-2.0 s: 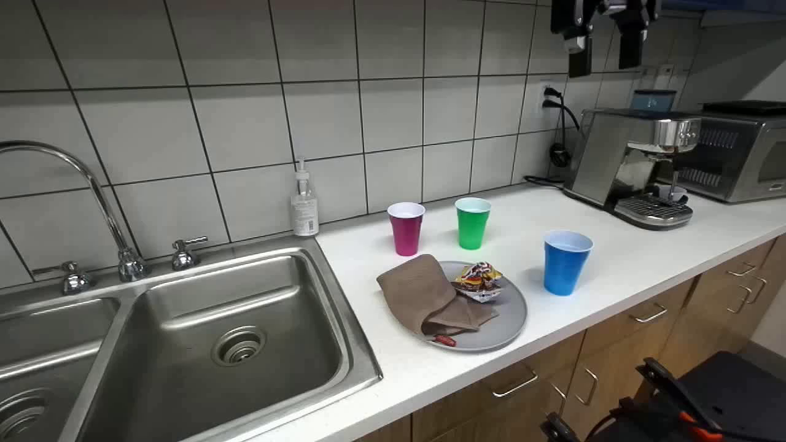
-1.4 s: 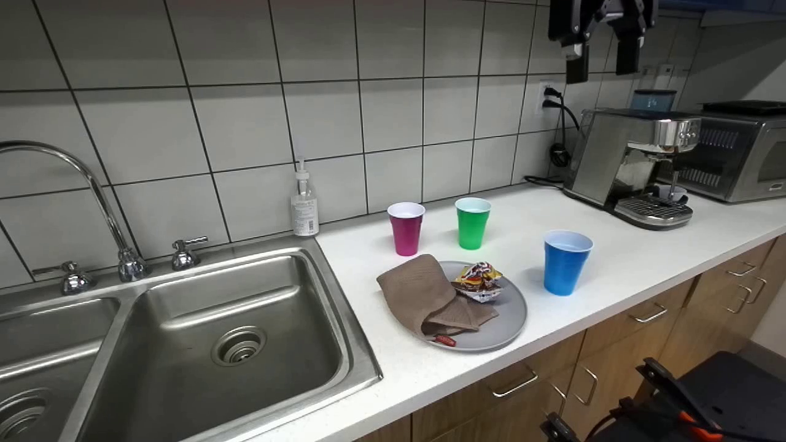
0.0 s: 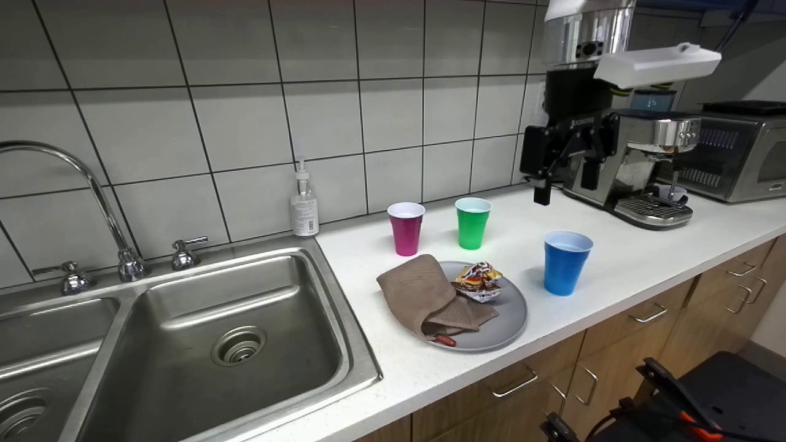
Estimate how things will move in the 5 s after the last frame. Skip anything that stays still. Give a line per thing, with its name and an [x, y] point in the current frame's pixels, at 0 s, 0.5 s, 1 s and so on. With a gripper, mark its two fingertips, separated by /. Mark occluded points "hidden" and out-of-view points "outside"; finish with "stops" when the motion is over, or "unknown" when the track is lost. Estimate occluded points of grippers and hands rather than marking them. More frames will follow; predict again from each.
gripper: [585, 187]/[545, 202] [566, 210]/[524, 224] [551, 231]/[508, 244] [540, 240]/[496, 253] [525, 246]/[482, 258] [513, 254]/[470, 266] [507, 263]/[465, 274] [500, 266]/[459, 278] [495, 271]/[463, 279] [482, 277]/[474, 279] [478, 277]/[478, 277]

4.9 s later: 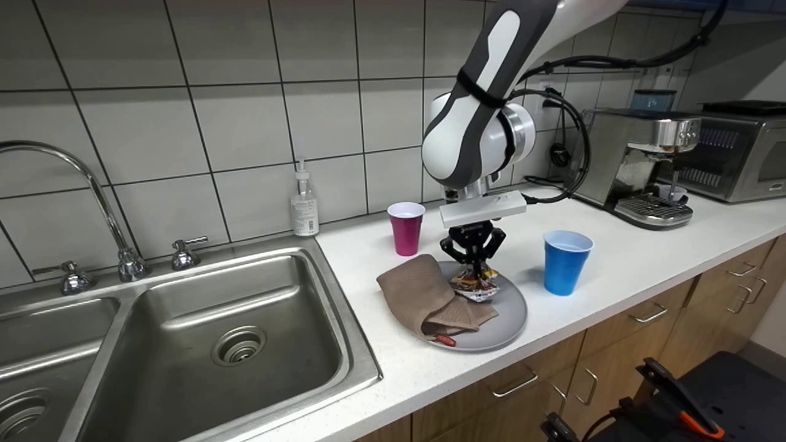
crumpled snack wrapper: [475, 282] [476, 261] [477, 240] [481, 221] [500, 209] [518, 199] [537, 190] [550, 187] [553, 196] [557, 206] [555, 214]
gripper: [478, 277]/[478, 277] [475, 264]/[475, 264] [477, 237]/[476, 237] [486, 217]/[485, 217] [505, 207]/[505, 207] [523, 191]/[522, 191] [544, 181]/[544, 181] [558, 182]/[558, 182] [566, 192]/[566, 192] [565, 202]/[564, 202] [560, 211]/[559, 211]

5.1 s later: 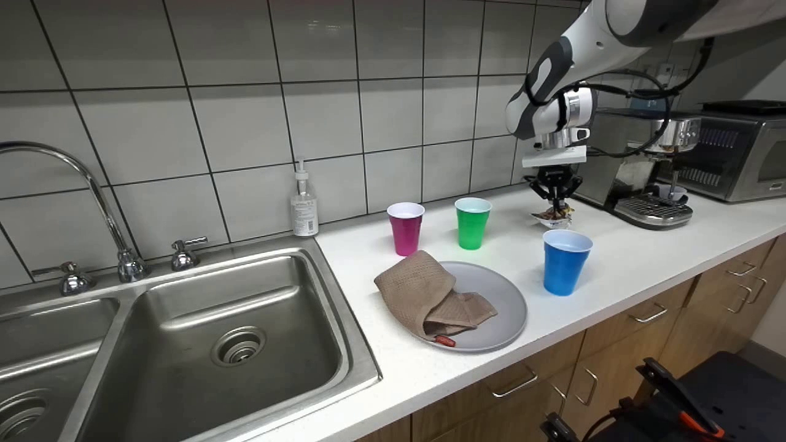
gripper: [558, 213]/[558, 213] [558, 219]/[557, 219] [566, 217]/[550, 218] [573, 193]/[538, 194] [577, 186]/[539, 188] [582, 196]/[539, 199] [579, 214]/[532, 220] [554, 226]/[507, 235] [516, 241]/[471, 253] [486, 256]/[444, 270] [465, 261]/[426, 276]

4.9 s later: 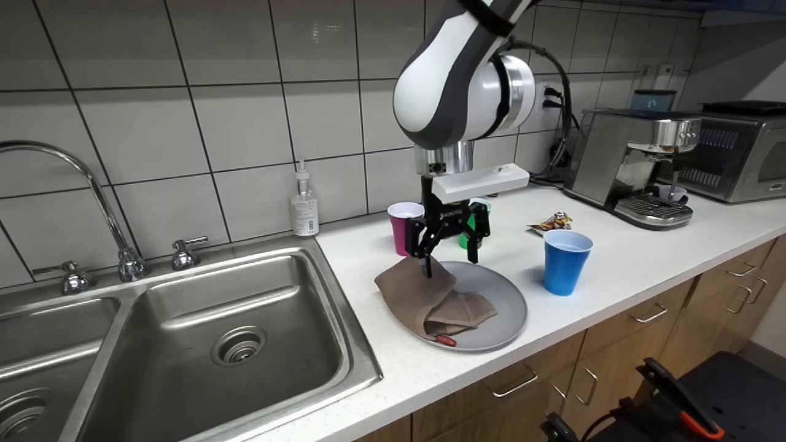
brown cloth: [430, 297] [430, 297] [430, 297] [430, 298] [431, 299] [433, 301] [437, 300] [441, 295] [444, 290] [448, 277] [450, 256]
gripper: [470, 261]/[430, 275] [454, 264]/[415, 277] [449, 270]/[411, 283] [450, 272]/[413, 285] [449, 275]/[413, 287] [440, 284]/[424, 290] [435, 288]/[433, 289] [435, 284]/[433, 285] [444, 270]/[442, 270] [452, 246]/[450, 246] [458, 221]/[456, 221]

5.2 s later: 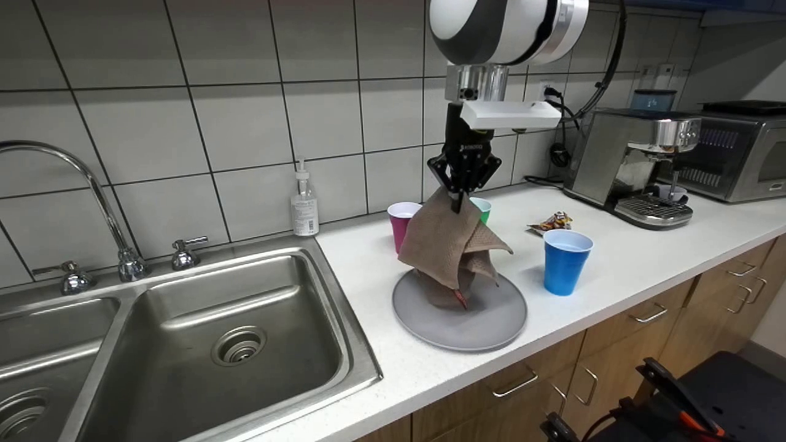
brown cloth: [451, 248] [456, 222] [461, 197] [471, 178] [489, 164] [509, 156] [528, 157] [547, 158] [570, 157] [595, 153] [620, 150]
gripper: [460, 210]/[458, 211] [465, 181]/[463, 182] [471, 154]/[469, 154] [483, 134]/[481, 134] [503, 122]/[501, 122] [522, 116]/[520, 116] [540, 118]/[538, 118] [562, 118]/[559, 118] [585, 122]/[582, 121] [616, 114]/[613, 113] [639, 110]/[636, 110]

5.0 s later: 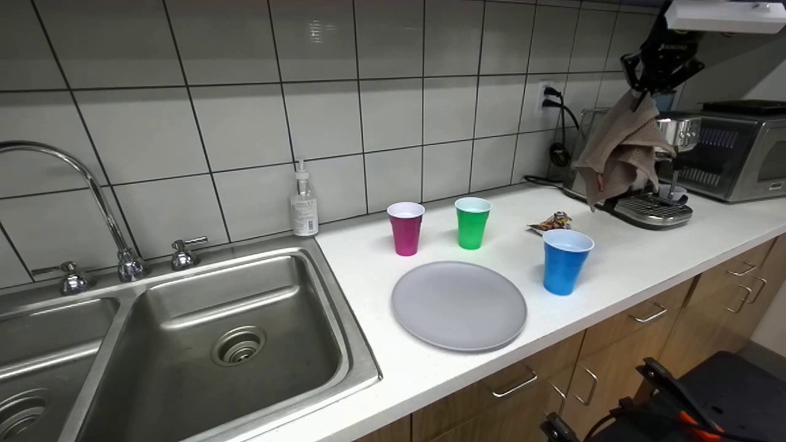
brown cloth: [620, 150] [628, 161] [631, 182] [629, 196] [626, 210] [624, 224] [624, 230] [625, 236] [626, 241] stops
gripper: [639, 110]/[636, 110] [638, 124]/[635, 124] [642, 147]/[639, 147] [643, 164]/[640, 164] [642, 181]/[639, 181] [644, 199]/[641, 199] [641, 217]/[638, 217] [634, 229]/[631, 229] [645, 231]/[625, 230] [658, 215]/[617, 214] [664, 203]/[620, 202]

